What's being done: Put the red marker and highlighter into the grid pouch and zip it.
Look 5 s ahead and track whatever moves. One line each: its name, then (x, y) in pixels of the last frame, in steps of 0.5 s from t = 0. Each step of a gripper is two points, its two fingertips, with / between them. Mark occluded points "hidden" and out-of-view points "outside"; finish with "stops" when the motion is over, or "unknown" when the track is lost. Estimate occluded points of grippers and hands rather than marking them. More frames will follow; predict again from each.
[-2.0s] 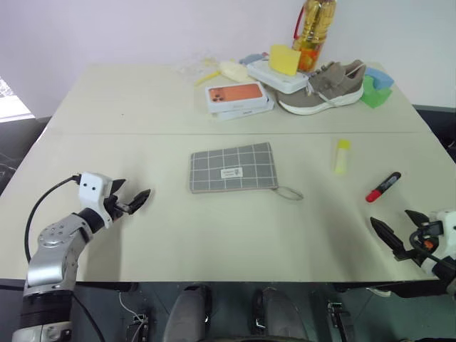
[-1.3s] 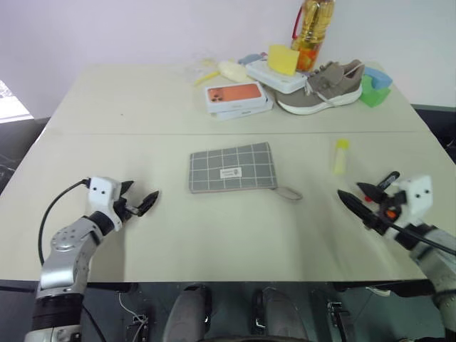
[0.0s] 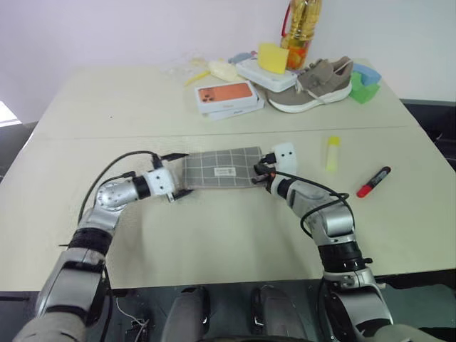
gray grid pouch: (224, 168) (223, 168) (219, 160) (224, 161) (227, 159) (232, 159) (255, 155) (249, 149) (237, 147) (237, 145) (242, 142)
yellow highlighter: (332, 153) (332, 153) (332, 153) (332, 153) (332, 153) (332, 153) (332, 153) (332, 153) (336, 155) (333, 152) (291, 151)
left gripper: (190, 154)/(195, 190) (203, 172)/(199, 184) (198, 169)/(196, 175) (199, 175)/(197, 182) (201, 172)/(200, 180) (210, 176)/(209, 182) (224, 171)/(224, 177) (220, 163)/(220, 170) (214, 162)/(214, 167) (215, 161)/(215, 167) (214, 157)/(217, 162)
right gripper: (254, 173)/(257, 165) (254, 173)/(257, 165) (271, 155)/(281, 150) (254, 175)/(279, 161) (259, 176)/(275, 169) (247, 175)/(250, 172) (214, 187)/(218, 184) (235, 192)/(253, 172) (326, 158)/(349, 156) (330, 161)/(341, 160) (292, 166)/(304, 156)

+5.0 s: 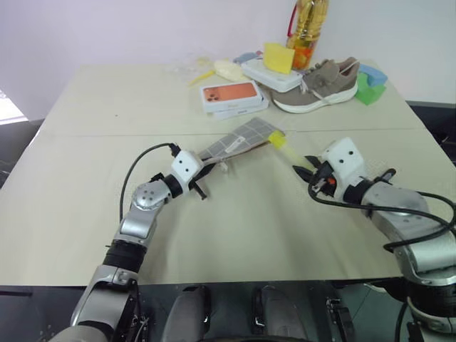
gray grid pouch: (242, 142) (244, 142) (244, 141) (242, 143) (241, 145) (243, 147) (248, 155) (253, 163) (258, 184) (256, 176) (256, 152)
yellow highlighter: (291, 151) (284, 155) (290, 156) (287, 159) (278, 166) (288, 161) (279, 170) (271, 179) (260, 194) hidden hidden
left gripper: (214, 157)/(217, 162) (217, 157)/(219, 162) (217, 157)/(219, 163) (215, 162)/(218, 167) (217, 168)/(219, 173) (219, 170)/(219, 175) (224, 173)/(222, 179) (228, 177)/(225, 184) (233, 189)/(229, 195) (231, 179)/(227, 186) (232, 166)/(232, 172)
right gripper: (292, 166)/(304, 156) (286, 170)/(299, 160) (293, 171)/(305, 161) (289, 173)/(301, 164) (281, 179)/(293, 169) (291, 175)/(303, 164) (284, 182)/(294, 171) (277, 189)/(284, 177) (262, 202)/(266, 189) (271, 194)/(285, 168) (365, 191)/(391, 173)

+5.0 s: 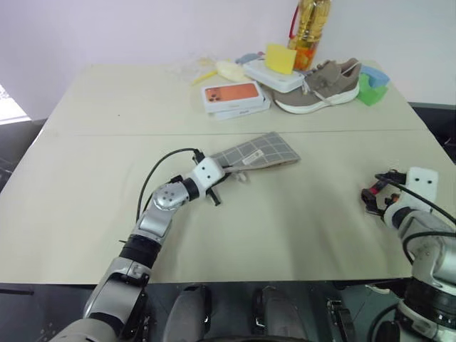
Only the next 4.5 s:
gray grid pouch: (256, 152) (255, 151) (255, 149) (260, 155) (268, 172) (270, 172) (271, 155) (270, 155) (257, 161) (244, 170)
red and black marker: (380, 185) (338, 177) (300, 172) (298, 174) (290, 179) (278, 178) hidden hidden hidden hidden
left gripper: (232, 166)/(232, 172) (229, 162)/(230, 169) (227, 160)/(228, 166) (230, 162)/(231, 169) (240, 170)/(238, 178) (242, 171)/(240, 178) (239, 160)/(242, 165) (237, 159)/(241, 165) (218, 165)/(226, 176) (197, 173)/(210, 191)
right gripper: (365, 191)/(391, 173) (335, 187)/(351, 176) (307, 186)/(316, 179) (306, 187)/(314, 180) (297, 186)/(302, 176) (269, 185)/(283, 159) (242, 182)/(261, 167) (261, 165)/(266, 160) (288, 178)/(300, 168) (305, 202)/(327, 185)

